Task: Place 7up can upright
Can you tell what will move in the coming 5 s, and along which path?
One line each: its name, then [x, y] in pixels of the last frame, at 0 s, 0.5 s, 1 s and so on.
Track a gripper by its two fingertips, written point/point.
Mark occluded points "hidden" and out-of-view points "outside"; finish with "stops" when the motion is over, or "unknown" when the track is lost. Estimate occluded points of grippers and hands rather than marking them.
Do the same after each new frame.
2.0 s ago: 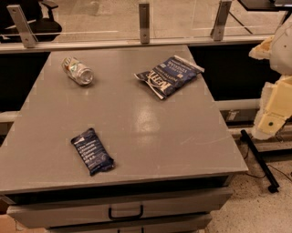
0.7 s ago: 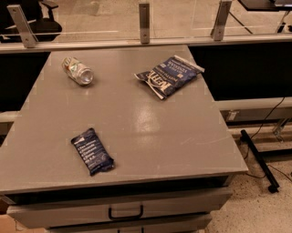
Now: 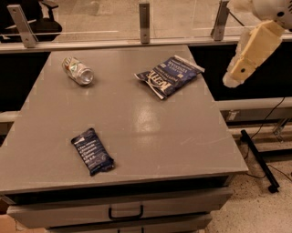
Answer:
robot gripper: [229, 83]/[228, 5] [216, 82]/[218, 6] [180, 80]/[192, 11] [127, 83]/[145, 26] [94, 86]/[114, 39] [88, 85]/[109, 39] [74, 82]/[96, 40] [58, 81]/[83, 45] [50, 82]/[82, 49] [48, 82]/[84, 53] [53, 82]/[85, 56]

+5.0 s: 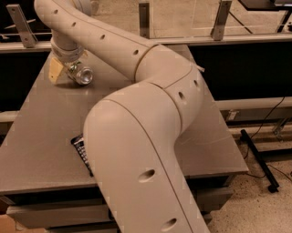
silver and green 7up can: [78, 71] [80, 69] [86, 63] [84, 56] [83, 50] [82, 47] [83, 50] [94, 59] [109, 67] [120, 79] [128, 88]
robot gripper: [53, 82]/[85, 56] [64, 75]/[83, 60] [68, 67]/[86, 54] [65, 58]/[80, 45] [61, 48]/[74, 36] [58, 42]/[70, 31] [59, 46]/[71, 33] [71, 56]/[82, 41] [90, 64]/[101, 48] [103, 76]/[114, 59] [112, 86]/[122, 68]

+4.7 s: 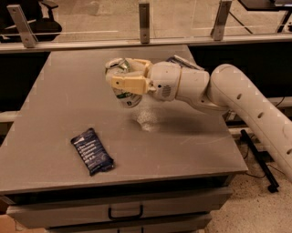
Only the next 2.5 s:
silver and green 7up can: [124, 83] [129, 91] [136, 97] [143, 101] [153, 108] [152, 108]
robot gripper: [107, 80]/[118, 63] [115, 89]/[125, 71] [123, 95]/[132, 77] [130, 100]/[139, 80] [141, 116]/[144, 79] [156, 122]/[163, 76]

